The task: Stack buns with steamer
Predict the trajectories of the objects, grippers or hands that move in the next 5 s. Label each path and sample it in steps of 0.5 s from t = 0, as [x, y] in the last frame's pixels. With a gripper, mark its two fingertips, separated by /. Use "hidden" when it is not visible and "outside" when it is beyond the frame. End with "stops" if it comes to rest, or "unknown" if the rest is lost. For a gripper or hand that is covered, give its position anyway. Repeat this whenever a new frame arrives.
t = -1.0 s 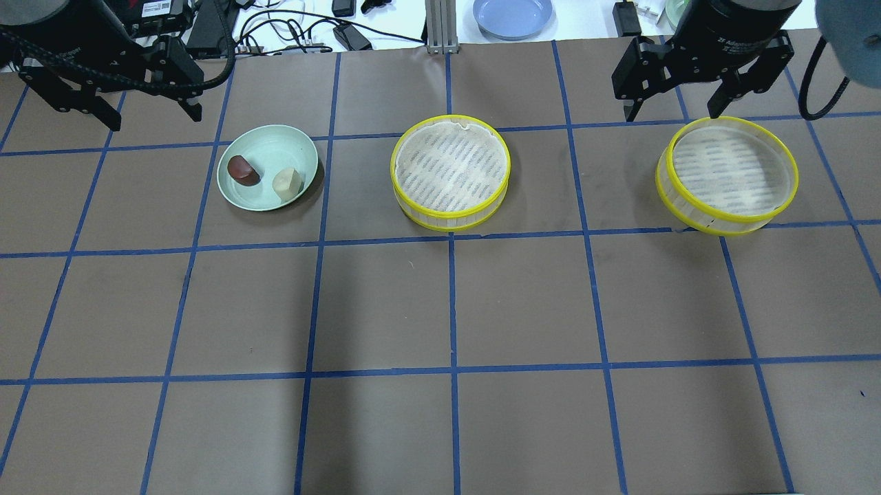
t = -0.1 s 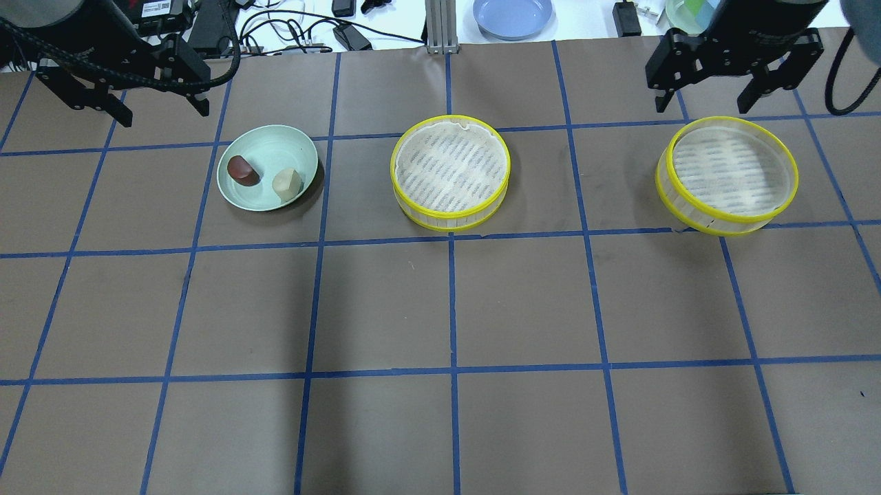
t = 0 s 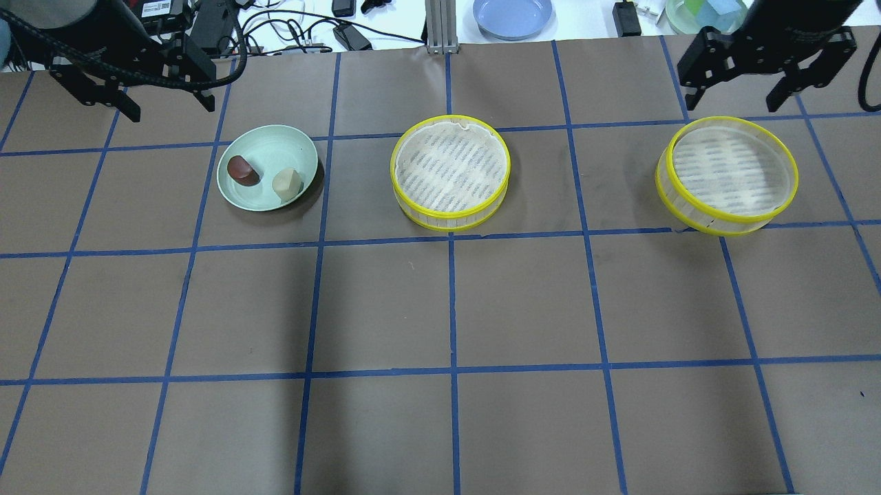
white bun: [286, 183] [286, 183] [286, 183] [286, 183] [285, 174] [299, 145] [366, 118] [423, 126] [426, 143] [425, 157] [423, 172]
yellow-rimmed steamer basket: [727, 176] [727, 176] [727, 176] [727, 176] [726, 177] [727, 179] [730, 171] [720, 157] [683, 144] [623, 138] [563, 131]
robot's left gripper: [143, 117]/[212, 107] [209, 129]/[263, 119] [246, 164]/[292, 156] [265, 184]/[305, 176] [280, 186]/[294, 183] [288, 142]/[292, 141] [374, 107]/[376, 105] [429, 135]/[432, 133] [419, 147]/[448, 119] [405, 141]/[441, 109] [310, 125]/[354, 106]
robot's right gripper: [691, 106]/[766, 107] [794, 117]/[862, 114] [794, 137]/[849, 129] [771, 162]/[817, 156] [772, 170]/[798, 167] [784, 171]/[788, 171] [796, 157]/[800, 156] [780, 147]/[785, 147] [755, 140]/[760, 140] [716, 136]/[721, 136] [634, 137]/[638, 137]

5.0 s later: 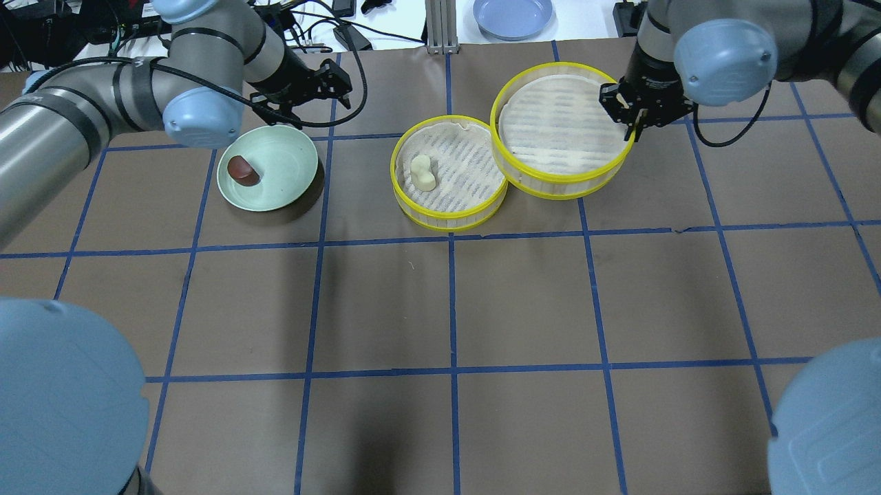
brown bun: [242, 170] [242, 170] [242, 170] [243, 170] [248, 160] [257, 136] [288, 124] [349, 127] [410, 130] [443, 131] [460, 131]
yellow-rimmed steamer basket: [562, 131] [517, 134] [473, 138] [450, 142] [450, 146] [450, 149] stops
robot's left gripper: [307, 125]/[351, 106] [226, 143]/[271, 131] [232, 172]/[273, 160] [229, 179]/[268, 169] [241, 166]/[253, 162] [246, 137]/[253, 134] [275, 116]/[280, 113] [318, 106]/[322, 103] [407, 122]/[411, 118] [432, 139]/[455, 118] [418, 138]/[460, 104]
robot's right gripper: [631, 137]/[636, 137] [546, 156]/[550, 157] [514, 162]/[518, 163] [511, 160]/[515, 161] [511, 163]/[516, 164] [511, 167]/[515, 168] [509, 163]/[515, 165] [500, 148]/[525, 155] [531, 123]/[574, 130] [614, 109]/[687, 109] [632, 132]/[710, 132]

